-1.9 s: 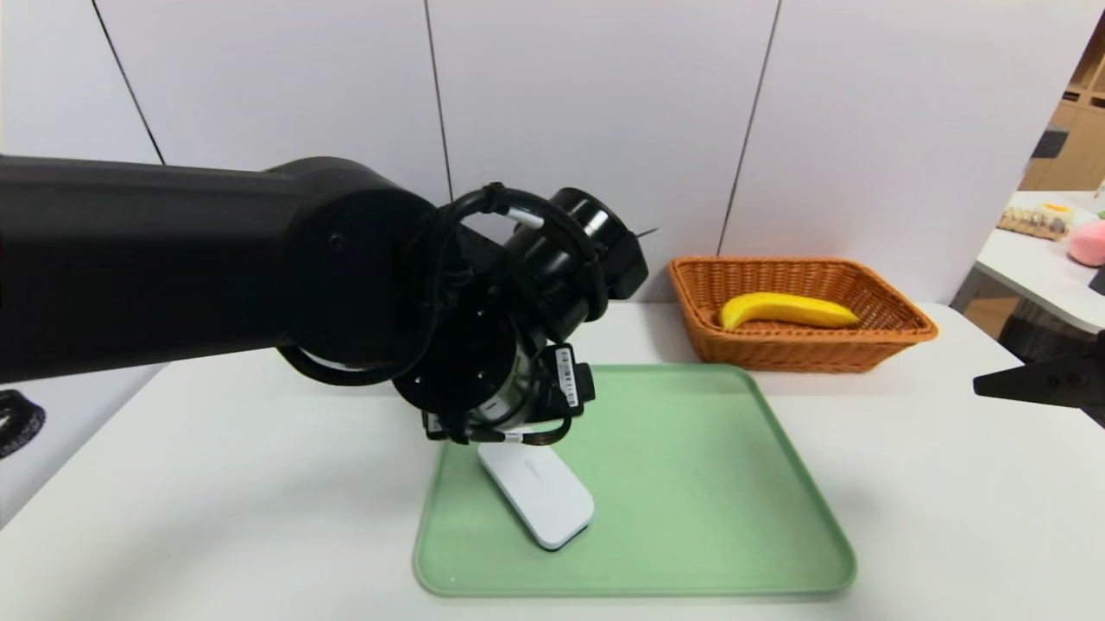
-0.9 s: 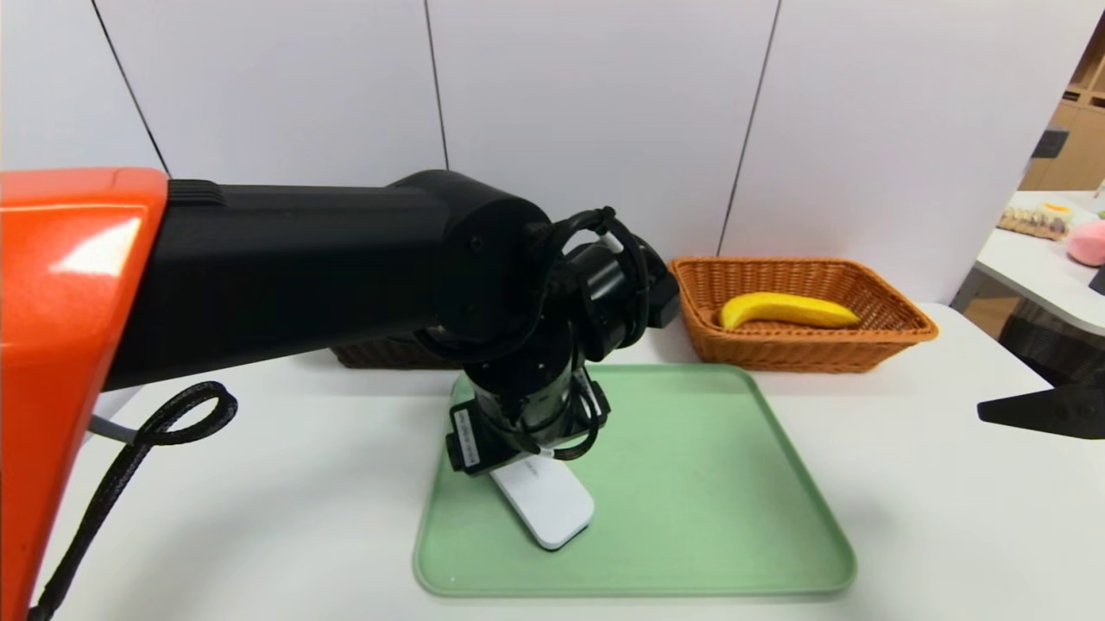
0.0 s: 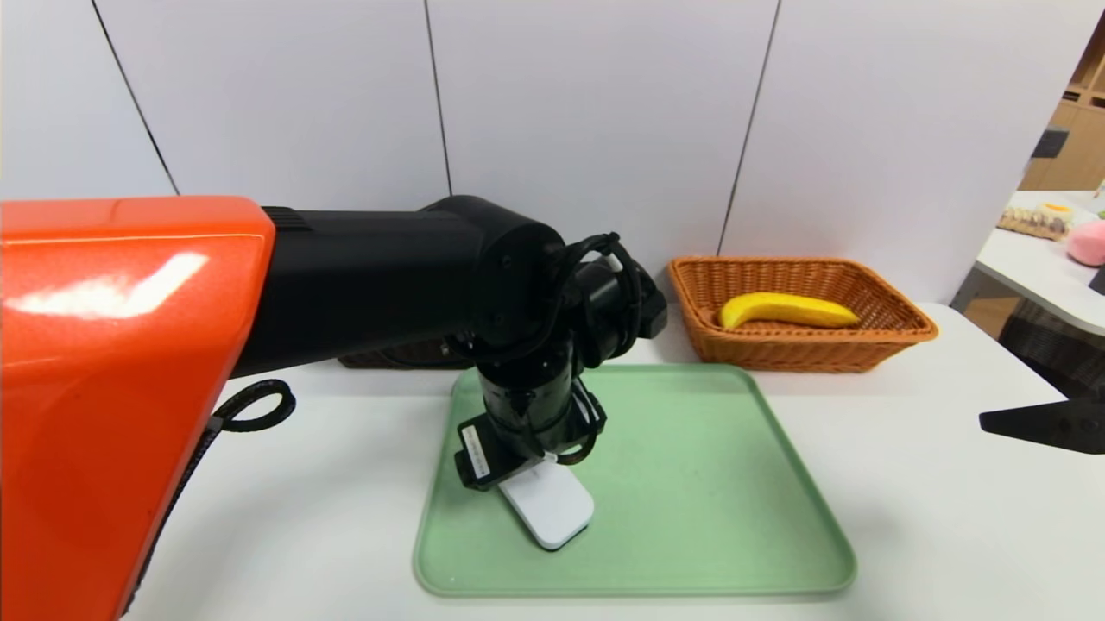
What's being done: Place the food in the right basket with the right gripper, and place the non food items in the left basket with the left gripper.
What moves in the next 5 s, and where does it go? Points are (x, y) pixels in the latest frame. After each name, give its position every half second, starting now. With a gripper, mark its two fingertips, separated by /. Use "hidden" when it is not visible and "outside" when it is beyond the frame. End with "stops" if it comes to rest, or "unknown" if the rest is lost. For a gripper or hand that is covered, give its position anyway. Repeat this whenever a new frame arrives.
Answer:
white power bank: (535, 488) (535, 488) (535, 488) (535, 488) (535, 488) (534, 488) (533, 488) (527, 426) (517, 356) (479, 267) (468, 240)
robot's left gripper: (489, 479)/(577, 436) (486, 480)/(570, 437) (485, 482)/(568, 440) (483, 488)/(566, 446) (481, 493)/(565, 453) (503, 485)/(551, 462) (503, 478)/(552, 455) (510, 461)/(568, 438) (490, 329)/(553, 316) (458, 234)/(511, 223) (439, 215)/(482, 208)
robot's right gripper: (989, 424)/(1101, 417) (970, 403)/(1078, 397) (964, 403)/(1071, 398) (968, 403)/(1077, 399) (970, 403)/(1079, 399) (972, 402)/(1082, 398) (973, 409)/(1082, 405) (983, 420)/(1094, 415) (987, 421)/(1099, 416) (987, 422)/(1100, 418) (995, 422)/outside

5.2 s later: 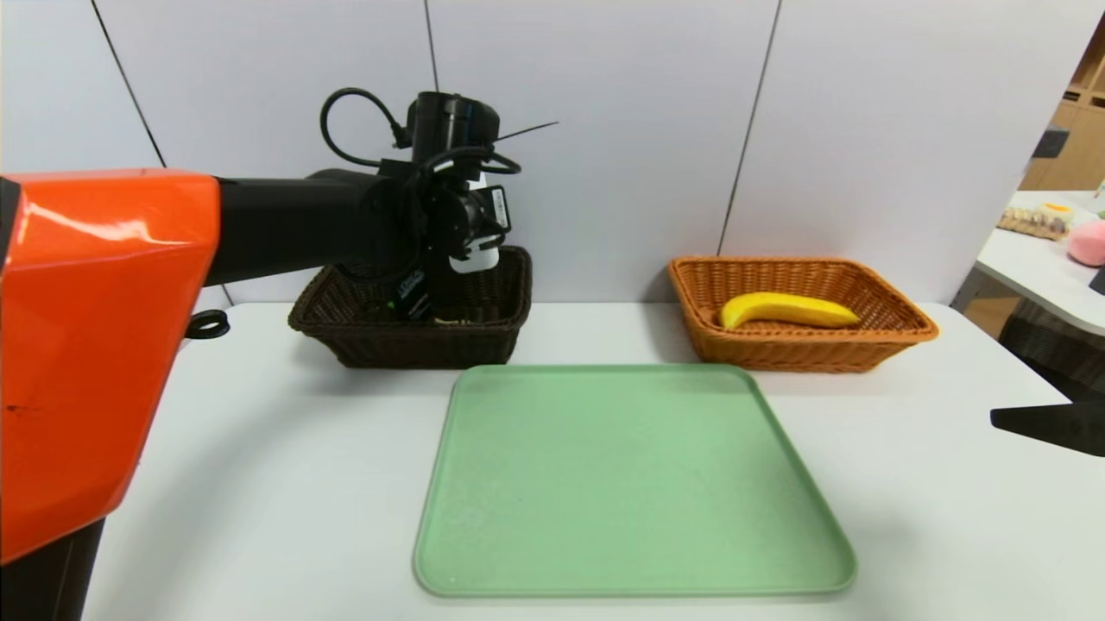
white power bank: (470, 236) (471, 256) (472, 269) (473, 280) (473, 290) stops
robot's left gripper: (449, 217)/(490, 209) (454, 242)/(493, 236) (455, 251)/(494, 246) (448, 259)/(489, 253) (438, 258)/(495, 249) (407, 183)/(482, 191) (353, 204)/(446, 230) (115, 214)/(250, 230) outside outside outside
robot's right gripper: (1000, 421)/outside (1005, 416)/outside (1004, 410)/outside (996, 409)/outside (992, 408)/outside (1005, 373)/outside (1020, 397)/outside (1061, 503)/outside outside outside outside

